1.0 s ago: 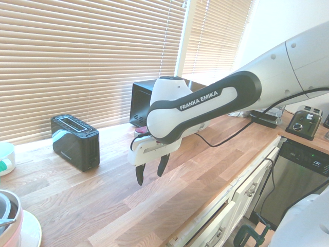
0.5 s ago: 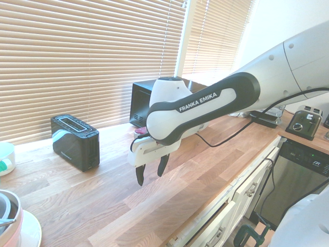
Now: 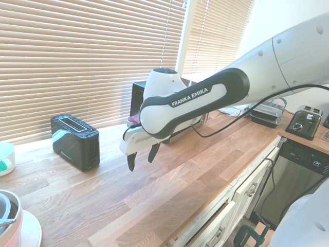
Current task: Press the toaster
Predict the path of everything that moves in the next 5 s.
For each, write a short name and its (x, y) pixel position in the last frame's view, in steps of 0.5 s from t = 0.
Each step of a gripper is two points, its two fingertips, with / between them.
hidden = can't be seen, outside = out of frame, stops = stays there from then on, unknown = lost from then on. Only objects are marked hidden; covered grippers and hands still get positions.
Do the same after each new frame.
robot gripper: (132, 171)/(150, 163) (120, 156)/(137, 146) (109, 144)/(126, 134) (102, 140)/(119, 130) (95, 137)/(113, 127) (94, 135)/(110, 127) (96, 134)/(104, 129) (96, 136)/(98, 135) (95, 137)/(97, 136) (94, 140)/(95, 139) (92, 143)/(94, 142)

